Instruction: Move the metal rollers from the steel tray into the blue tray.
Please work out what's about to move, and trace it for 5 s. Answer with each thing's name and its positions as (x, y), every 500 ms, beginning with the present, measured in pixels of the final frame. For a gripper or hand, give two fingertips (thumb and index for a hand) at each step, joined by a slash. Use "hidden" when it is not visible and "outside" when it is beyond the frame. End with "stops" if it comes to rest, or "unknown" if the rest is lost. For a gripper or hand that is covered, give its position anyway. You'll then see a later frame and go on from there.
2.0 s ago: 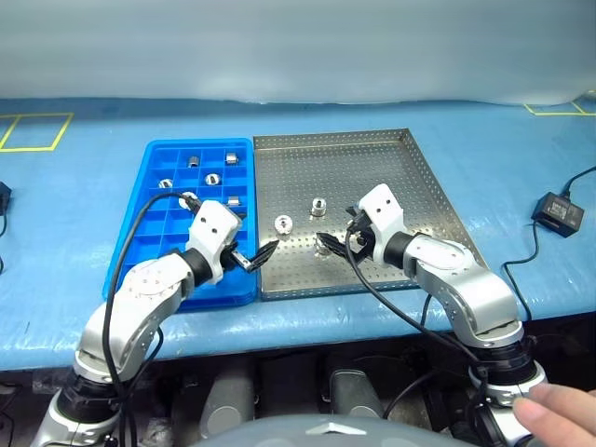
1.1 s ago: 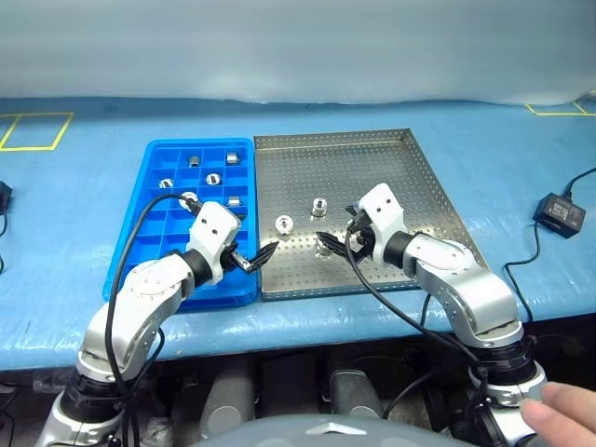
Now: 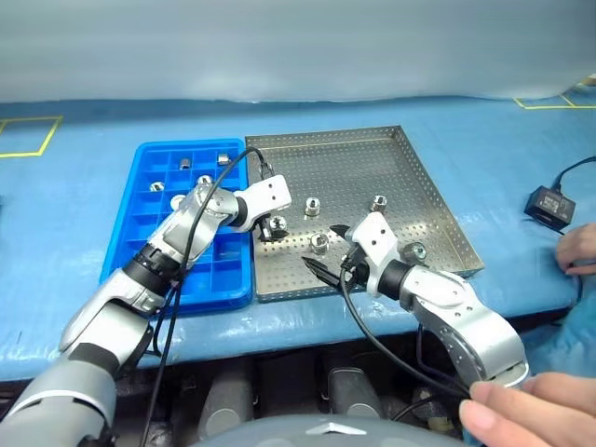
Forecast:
metal roller: (277, 225) (267, 227) (264, 224) (264, 220) (264, 223) (263, 220) (264, 216) (240, 203) (166, 213) (165, 216) hidden
metal roller: (312, 207) (302, 206) (302, 206) (305, 206) (307, 206) (305, 206) (305, 206) (309, 206) (324, 207) stops
metal roller: hidden hidden hidden hidden (372, 225) (370, 224) (371, 224) (374, 226) (387, 232) stops
metal roller: (379, 204) (367, 201) (367, 200) (370, 201) (372, 202) (371, 201) (371, 201) (375, 203) (390, 208) stops
blue compartment tray: (183, 223) (172, 226) (171, 227) (175, 225) (177, 224) (175, 225) (175, 225) (179, 223) (193, 218) stops
left gripper: (288, 233)/(277, 214) (279, 233)/(270, 219) (275, 223)/(267, 214) (276, 221)/(266, 210) (272, 231)/(266, 215) (270, 223)/(265, 213) (274, 222)/(265, 210) (249, 209)/(237, 194) (175, 216)/(157, 209) (192, 209)/(168, 203) (274, 193)/(245, 178)
right gripper: (302, 257)/(330, 227) (303, 251)/(333, 223) (298, 247)/(329, 219) (294, 246)/(324, 219) (288, 248)/(318, 220) (287, 246)/(318, 218) (285, 247)/(315, 220) (280, 252)/(307, 223) (275, 255)/(300, 224) (279, 256)/(304, 225) (291, 257)/(317, 227)
hand on the left: (566, 271)/(562, 264) (532, 276)/(533, 265) (521, 281)/(532, 267) (521, 272)/(534, 264) (521, 273)/(535, 264) (521, 271)/(534, 264) (521, 271)/(535, 264) (526, 275)/(539, 268) (543, 290)/(556, 283) (547, 293)/(560, 286) (543, 290)/(556, 283)
hand on the right: (503, 445)/(461, 411) (494, 445)/(454, 431) (521, 445)/(487, 440) (541, 445)/(511, 442) (545, 445)/(517, 443) (545, 445)/(517, 443) (545, 445)/(517, 443) (545, 445)/(516, 443) outside outside outside

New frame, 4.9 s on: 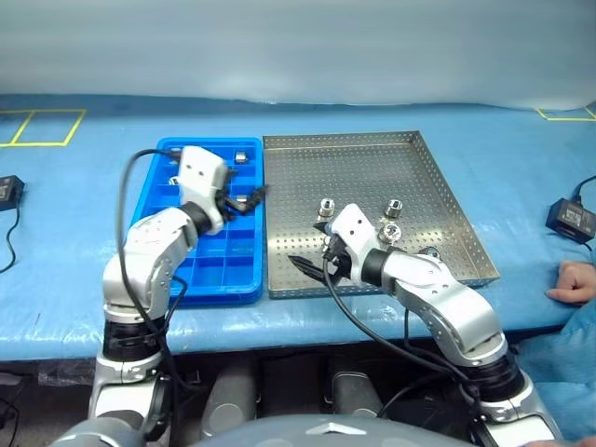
metal roller: hidden hidden (134, 235) (134, 234) (134, 234) hidden hidden (171, 216) (149, 226) (128, 236) (128, 236)
metal roller: (331, 246) (318, 242) (307, 238) (285, 224) (264, 211) hidden hidden hidden hidden (118, 304) (118, 304)
metal roller: (327, 208) hidden hidden hidden (302, 206) (313, 207) (324, 208) (334, 209) (315, 207) (296, 205) (297, 205)
metal roller: (390, 233) (374, 228) (364, 224) hidden hidden (377, 227) (387, 233) (397, 237) hidden (359, 223) (359, 223)
metal roller: (393, 209) (377, 203) (366, 200) (366, 200) (367, 200) (379, 204) (391, 208) (401, 212) (380, 205) (361, 198) (361, 198)
blue compartment tray: (197, 217) (181, 223) (170, 227) (171, 227) (171, 227) (183, 223) (194, 219) (204, 215) (184, 222) (165, 229) (165, 229)
left gripper: (267, 186)/(236, 171) (302, 222)/(280, 205) (318, 243)/(303, 225) (299, 230)/(283, 214) (280, 217)/(262, 203) (238, 222)/(212, 211) (209, 236)/(173, 227) (207, 226)/(169, 217) (274, 212)/(249, 198) (307, 211)/(294, 194) (306, 210)/(294, 197)
right gripper: (288, 256)/(313, 225) (305, 259)/(334, 231) (314, 261)/(346, 235) (309, 260)/(339, 234) (304, 259)/(333, 233) (291, 259)/(317, 230) (281, 262)/(305, 230) (275, 263)/(297, 229) (293, 260)/(320, 231) (305, 260)/(336, 235) (301, 258)/(332, 233)
hand on the left: (547, 293)/(560, 286) (528, 276)/(541, 269) (515, 266)/(528, 259) (516, 266)/(529, 259) (517, 266)/(530, 259) (530, 279)/(543, 271) (543, 291)/(557, 283) (555, 302)/(568, 294) (533, 280)/(545, 273) (511, 261)/(523, 253) (511, 261)/(523, 253)

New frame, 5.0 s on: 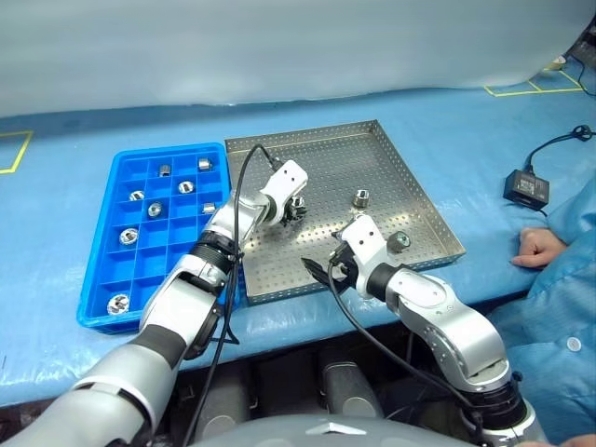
metal roller: (128, 236) (128, 236) hidden hidden hidden (156, 222) (142, 229) (142, 229) (142, 229) (152, 224) (170, 216)
metal roller: (118, 304) (118, 304) hidden hidden hidden hidden (129, 295) (129, 295) (129, 295) (138, 290) (153, 279)
metal roller: (297, 205) (299, 205) (260, 192) (201, 222) hidden hidden (168, 251) (168, 251) (168, 251) (178, 247) (194, 240)
metal roller: (359, 223) hidden (365, 223) (385, 231) (391, 233) hidden (371, 225) (369, 223) (367, 222) (332, 213) (280, 209)
metal roller: (361, 198) (361, 198) (364, 199) (387, 207) (394, 209) (386, 205) (372, 201) hidden hidden hidden hidden
blue compartment tray: (165, 229) (165, 229) (169, 228) (191, 219) (197, 217) (189, 220) (177, 224) (177, 224) (177, 224) (187, 221) (204, 216)
left gripper: (306, 210)/(294, 197) (305, 212)/(295, 198) (271, 199)/(253, 186) (213, 226)/(193, 219) (210, 226)/(180, 219) (288, 222)/(260, 205) (334, 241)/(311, 216) (325, 243)/(303, 219) (316, 245)/(294, 222) (293, 246)/(264, 227) (270, 254)/(235, 235)
right gripper: (301, 258)/(332, 233) (299, 254)/(331, 230) (282, 259)/(309, 230) (272, 258)/(297, 226) (275, 254)/(300, 223) (324, 233)/(350, 221) (363, 226)/(392, 218) (360, 224)/(385, 217) (358, 222)/(378, 217) (322, 214)/(341, 207) (270, 212)/(288, 201)
hand on the left: (511, 261)/(523, 253) (511, 261)/(523, 253) (514, 264)/(526, 256) (540, 286)/(553, 279) (547, 292)/(560, 285) (538, 283)/(551, 275) (523, 270)/(536, 263) (524, 271)/(537, 263) (524, 271)/(537, 263) (528, 258)/(536, 251) (537, 239)/(534, 233)

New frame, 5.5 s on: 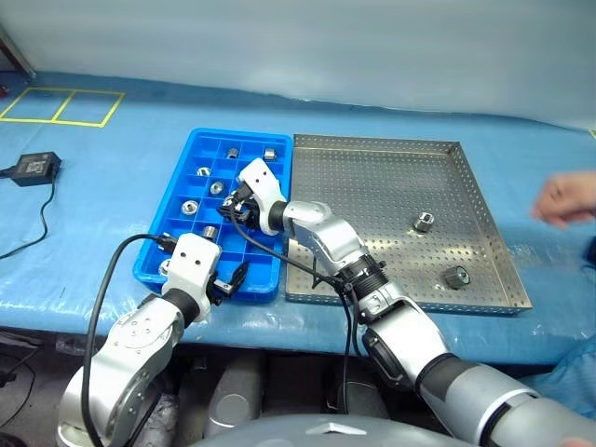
metal roller: (189, 208) hidden hidden (149, 226) (149, 226) (149, 226) (148, 227) (164, 219) (169, 216) (170, 215) (155, 222)
metal roller: (168, 268) (157, 276) (144, 285) (134, 292) (134, 293) (135, 293) (131, 295) hidden hidden hidden (139, 287)
metal roller: (210, 233) (196, 239) (178, 247) (158, 223) (215, 229) (271, 235) (306, 237) (316, 237) (319, 237) hidden (319, 234)
metal roller: (229, 205) (230, 213) (216, 221) (204, 227) (204, 227) (205, 227) (204, 227) (216, 222) (221, 219) hidden (209, 223)
metal roller: (424, 222) hidden hidden hidden hidden hidden (338, 196) (246, 253) (223, 270) hidden hidden
blue compartment tray: (221, 211) (210, 215) (195, 220) (183, 223) (183, 223) (183, 223) (182, 224) (196, 219) (201, 216) (202, 216) (187, 221)
left gripper: (248, 261)/(207, 244) (271, 252)/(235, 233) (300, 240)/(269, 219) (324, 231)/(298, 209) (317, 231)/(290, 209) (310, 230)/(282, 210) (280, 229)/(252, 210) (204, 236)/(172, 222) (189, 240)/(155, 227) (245, 235)/(212, 221) (282, 237)/(253, 220)
right gripper: (218, 210)/(236, 196) (273, 211)/(298, 198) (333, 209)/(362, 202) (380, 205)/(410, 202) (377, 201)/(403, 198) (373, 196)/(396, 193) (324, 197)/(347, 191) (231, 260)/(252, 245) (202, 274)/(225, 253) (262, 225)/(288, 209) (299, 230)/(321, 215)
hand on the left: (545, 220)/(533, 214) (392, 189)/(379, 180) (266, 223)/(254, 214) (158, 218)/(149, 215) (303, 241)/(297, 235) (448, 264)/(444, 255) (533, 278)/(527, 264) (546, 290)/(539, 277) (551, 295)/(543, 282) (555, 289)/(543, 281) (372, 182)/(370, 170)

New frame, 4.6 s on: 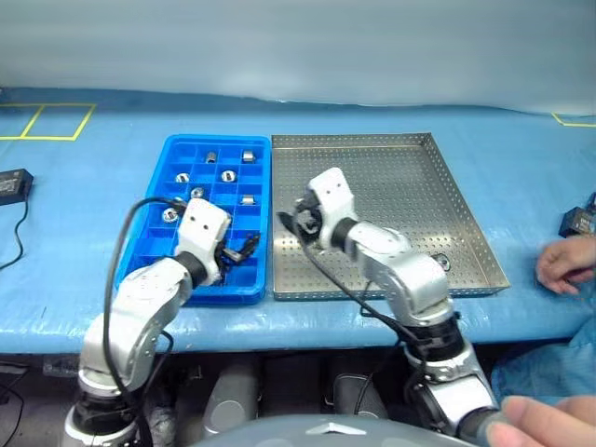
metal roller: (170, 215) (156, 221) (160, 220) (162, 219) (154, 225) (129, 238) (115, 247) (101, 256) (99, 258) (109, 250) (118, 242)
metal roller: hidden (140, 286) (145, 284) hidden (140, 290) (118, 307) (107, 318) (97, 329) (91, 334) hidden hidden
metal roller: hidden (317, 226) (320, 201) (363, 223) hidden (331, 218) (326, 217) (321, 217) (303, 217) (265, 219) (227, 220)
metal roller: hidden (209, 223) hidden hidden (208, 224) (186, 233) (173, 239) (161, 245) (155, 248) hidden hidden
metal roller: hidden hidden hidden hidden hidden hidden hidden (164, 310) (165, 309) (168, 304) (172, 298)
blue compartment tray: (202, 216) (188, 220) (193, 219) (195, 218) (187, 222) (164, 232) (151, 239) (138, 247) (136, 248) (145, 241) (154, 235)
left gripper: (259, 234)/(226, 219) (281, 238)/(252, 221) (277, 241)/(248, 223) (284, 236)/(256, 217) (322, 216)/(298, 195) (335, 212)/(312, 192) (336, 214)/(315, 197) (337, 216)/(317, 203) (322, 216)/(303, 207) (285, 216)/(265, 209) (248, 216)/(227, 210)
right gripper: (277, 213)/(304, 198) (300, 232)/(322, 216) (302, 237)/(323, 221) (305, 229)/(327, 214) (324, 224)/(352, 210) (322, 265)/(351, 244) (323, 266)/(352, 247) (323, 268)/(352, 249) (318, 265)/(347, 246) (308, 258)/(336, 239) (298, 251)/(324, 231)
hand on the left: (556, 288)/(543, 280) (360, 186)/(356, 176) (336, 204)/(322, 198) (452, 221)/(439, 214) (554, 292)/(533, 274) (527, 268)/(505, 251) (513, 256)/(490, 241) (498, 245)/(476, 231) (496, 243)/(474, 230) (507, 251)/(485, 237) (518, 259)/(496, 244)
hand on the right: (518, 445)/(488, 432) (515, 445)/(484, 434) (520, 445)/(492, 438) (525, 445)/(497, 442) (520, 445)/(489, 442) (512, 445)/(482, 441) (512, 445)/(482, 442) (512, 445)/(482, 442) (514, 445)/(485, 443) (519, 445)/(490, 443) (523, 445)/(495, 444)

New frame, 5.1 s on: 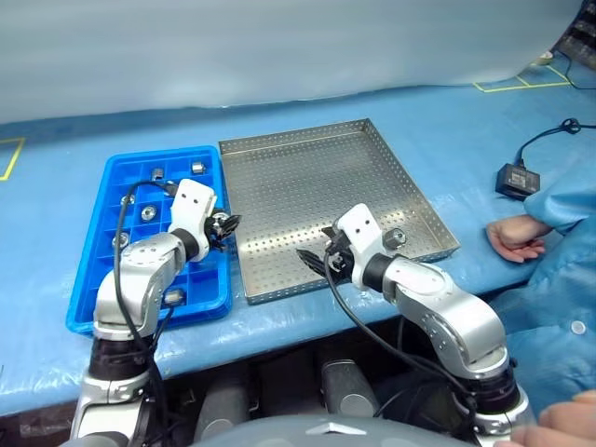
metal roller: (120, 240) hidden hidden hidden hidden (162, 226) (147, 233) (134, 240) (105, 260) (74, 284) (54, 300)
metal roller: hidden hidden hidden hidden hidden hidden hidden (129, 310) (109, 331) (86, 358) (70, 376)
metal roller: (220, 221) (177, 236) hidden hidden hidden hidden hidden (164, 271) (142, 288) (117, 308) (100, 322)
metal roller: hidden (206, 224) (204, 225) hidden hidden hidden (204, 230) (193, 232) (169, 245) (142, 261) (124, 272)
metal roller: (173, 297) (195, 280) (199, 276) (201, 277) (207, 277) (212, 277) (203, 280) (195, 284) (174, 300) (153, 317) (138, 330)
blue compartment tray: (155, 234) (183, 223) (186, 221) (187, 222) (191, 223) (195, 223) (183, 227) (172, 232) (145, 248) (117, 267) (98, 280)
left gripper: (240, 216)/(220, 210) (194, 229)/(171, 228) (207, 224)/(176, 220) (229, 222)/(194, 214) (241, 227)/(209, 214) (253, 231)/(223, 215) (297, 228)/(272, 210) (358, 234)/(340, 210) (371, 236)/(354, 212) (364, 232)/(348, 211) (355, 227)/(342, 213)
right gripper: (296, 250)/(322, 229) (289, 251)/(313, 229) (291, 250)/(315, 229) (294, 250)/(319, 228) (295, 250)/(320, 229) (296, 250)/(322, 229) (329, 254)/(354, 234) (368, 260)/(393, 240) (381, 260)/(406, 242) (381, 258)/(406, 241) (381, 255)/(407, 241)
hand on the left: (521, 261)/(498, 246) (555, 291)/(533, 273) (560, 295)/(537, 277) (559, 294)/(536, 276) (559, 294)/(536, 276) (560, 294)/(536, 277) (545, 281)/(523, 265) (532, 270)/(510, 254) outside outside outside

